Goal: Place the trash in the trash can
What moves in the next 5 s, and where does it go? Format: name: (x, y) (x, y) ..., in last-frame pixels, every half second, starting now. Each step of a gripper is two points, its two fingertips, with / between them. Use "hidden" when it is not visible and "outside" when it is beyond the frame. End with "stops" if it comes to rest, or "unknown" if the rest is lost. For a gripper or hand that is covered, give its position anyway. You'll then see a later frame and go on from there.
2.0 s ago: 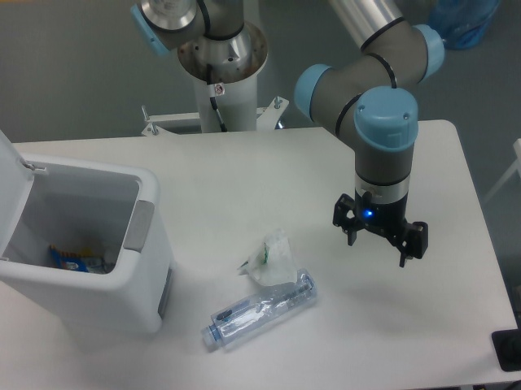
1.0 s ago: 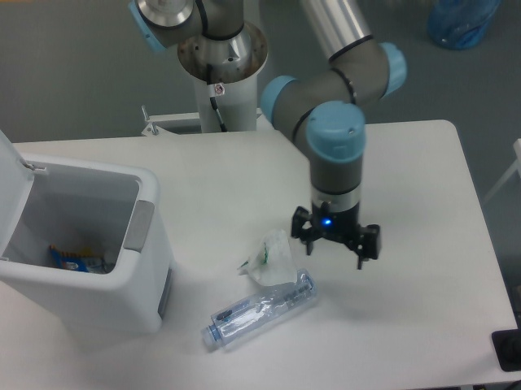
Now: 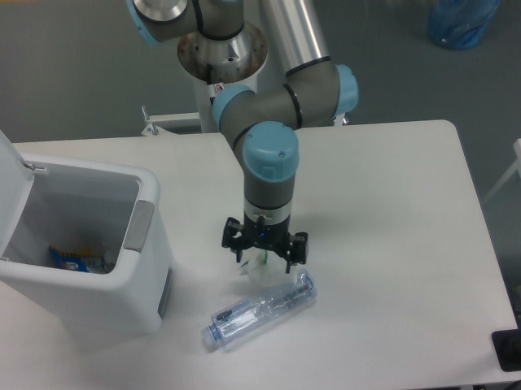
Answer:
crumpled white plastic wrapper: (269, 260) (269, 260) (271, 259) (266, 259) (250, 262) (233, 266) (142, 231) (85, 223) (97, 250) stops
gripper: (287, 270)/(242, 260) (278, 261)/(236, 251) (258, 263)/(254, 262) (249, 264)/(249, 264) (243, 271)/(243, 271) (219, 270)/(219, 270) (125, 214)/(125, 214) (81, 195)/(20, 169) (113, 213)/(41, 183) (234, 292)/(170, 269) (251, 337)/(194, 312)

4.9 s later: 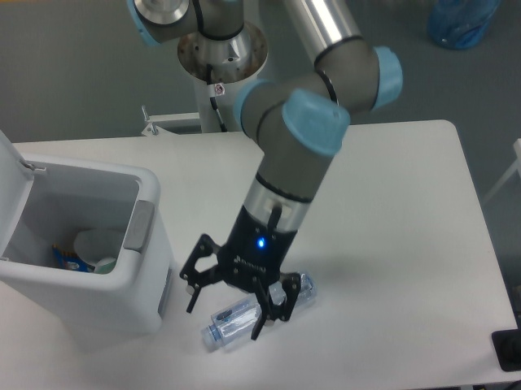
clear plastic bottle: (261, 310) (261, 310) (261, 310) (261, 310) (261, 310) (261, 310) (261, 308) (255, 315) (249, 322) (241, 328) (208, 315)
gripper: (250, 332)/(192, 308) (255, 352)/(203, 325) (243, 341)/(202, 311) (246, 342)/(209, 312) (248, 343)/(212, 314) (248, 344)/(214, 315) (243, 348)/(216, 325) (241, 348)/(218, 329) (244, 365)/(217, 348) (233, 377)/(200, 362) (211, 368)/(171, 345)

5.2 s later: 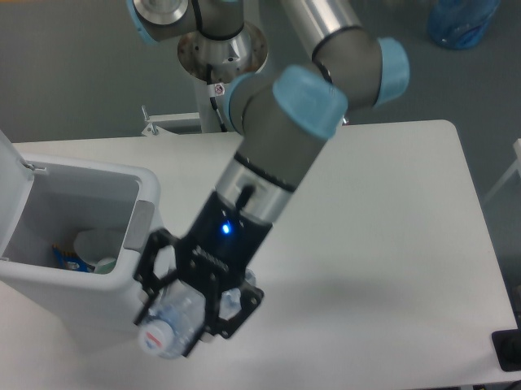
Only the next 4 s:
clear plastic bottle: (197, 311) (138, 262) (68, 228) (35, 217) (53, 233) (66, 249) (68, 254) stops
gripper: (192, 354)/(150, 327) (118, 292)/(75, 254) (13, 255)/outside outside outside (9, 268)/outside (237, 300)/(177, 256) (358, 317)/(300, 288) (389, 313)/(330, 291)

